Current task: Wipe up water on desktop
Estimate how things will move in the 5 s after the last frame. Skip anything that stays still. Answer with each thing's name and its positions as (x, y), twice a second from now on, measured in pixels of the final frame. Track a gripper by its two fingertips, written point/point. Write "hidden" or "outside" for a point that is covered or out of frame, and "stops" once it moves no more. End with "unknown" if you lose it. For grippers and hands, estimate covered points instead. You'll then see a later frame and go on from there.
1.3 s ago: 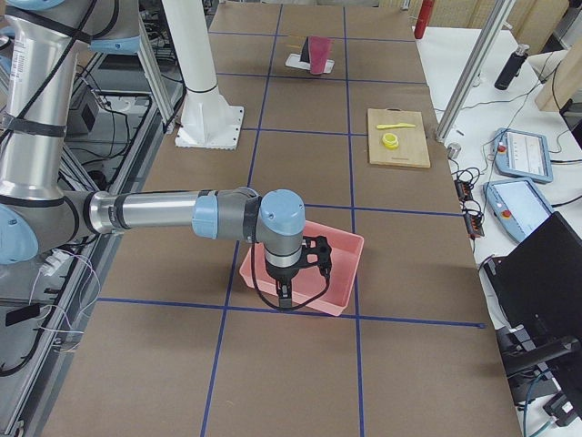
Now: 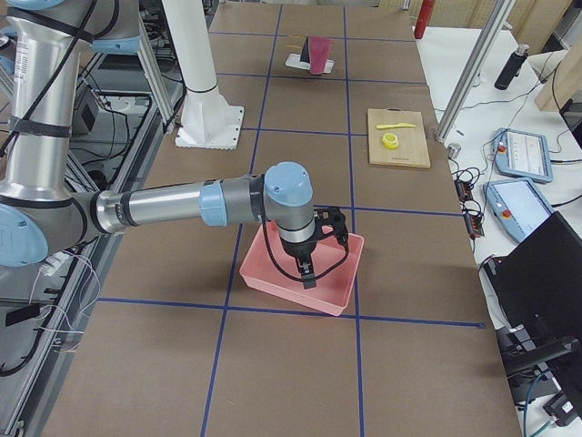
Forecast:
pink and grey cloth: (316, 55) (316, 55) (316, 55) (316, 55) (316, 55) (316, 55) (318, 54) (326, 52) (332, 52) (334, 55) (337, 58)
left gripper: (310, 289)/(309, 285) (311, 273)/(310, 270) (311, 258)/(310, 255) (312, 245)/(311, 241) (312, 245)/(311, 241) (313, 244)/(312, 241) (318, 234)/(318, 230) (340, 191)/(343, 188) (344, 154)/(349, 151) (333, 122)/(337, 119) (322, 91)/(325, 87)
right gripper: outside outside outside (327, 36)/(331, 33) (327, 37)/(330, 35) (326, 38)/(329, 36) (327, 38)/(330, 37) (333, 35)/(335, 33) (337, 33)/(339, 32) (340, 34)/(343, 33) (343, 35)/(346, 35)

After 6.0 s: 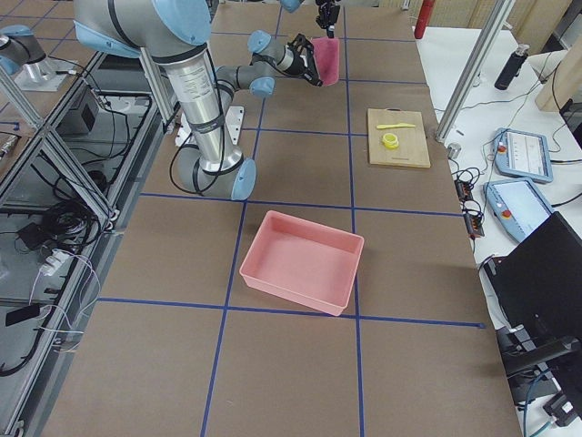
pink and grey cloth: (325, 61) (325, 73) (326, 85) (324, 104) (319, 133) (314, 163) (308, 167) (305, 150) (304, 132) (294, 155) (285, 180)
left gripper: (318, 86)/(322, 83) (322, 86)/(325, 83) (325, 86)/(328, 82) (325, 97)/(327, 93) (318, 123)/(321, 121) (311, 150)/(314, 149) (303, 150)/(307, 148) (297, 135)/(301, 134) (291, 127)/(295, 126) (287, 153)/(291, 152) (283, 182)/(286, 179)
right gripper: (329, 38)/(333, 37) (331, 35)/(336, 33) (333, 32)/(339, 29) (335, 30)/(341, 26) outside outside outside outside outside outside outside

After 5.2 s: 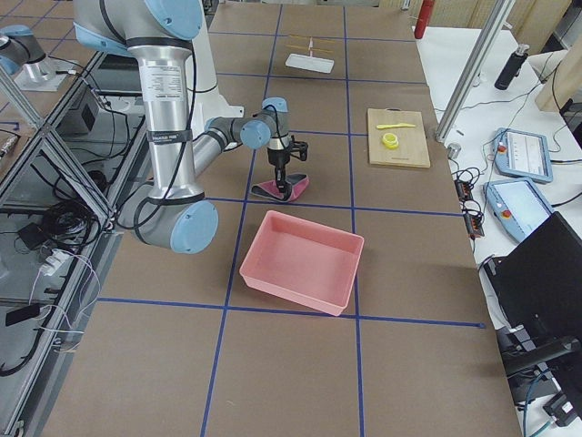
pink and grey cloth: (281, 188) (287, 154) (293, 129) (296, 128) (298, 157) (299, 191) (288, 235) (289, 250) (290, 260) stops
left gripper: (282, 192)/(285, 189) (286, 144)/(289, 142) (290, 109)/(294, 107) (294, 109)/(298, 107) (294, 136)/(298, 134) (294, 167)/(297, 165) (280, 209)/(282, 207) (279, 222)/(280, 217) (279, 233)/(280, 226) (279, 248)/(279, 241) (274, 271)/(275, 265)

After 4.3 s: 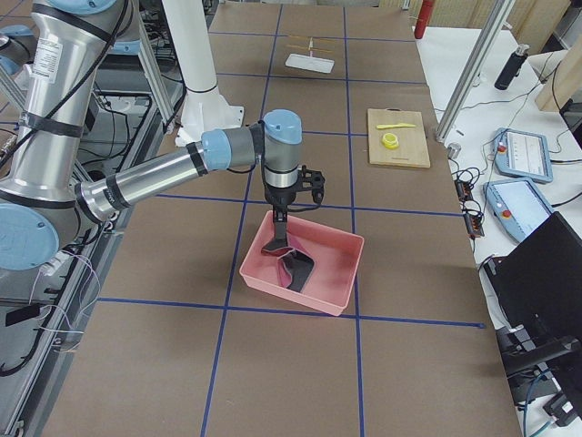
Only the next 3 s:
left gripper: (280, 239)/(281, 232) (276, 263)/(276, 256) (272, 286)/(272, 281) (270, 298)/(270, 294) (272, 295)/(272, 291) (273, 292)/(273, 288) (275, 290)/(275, 286)

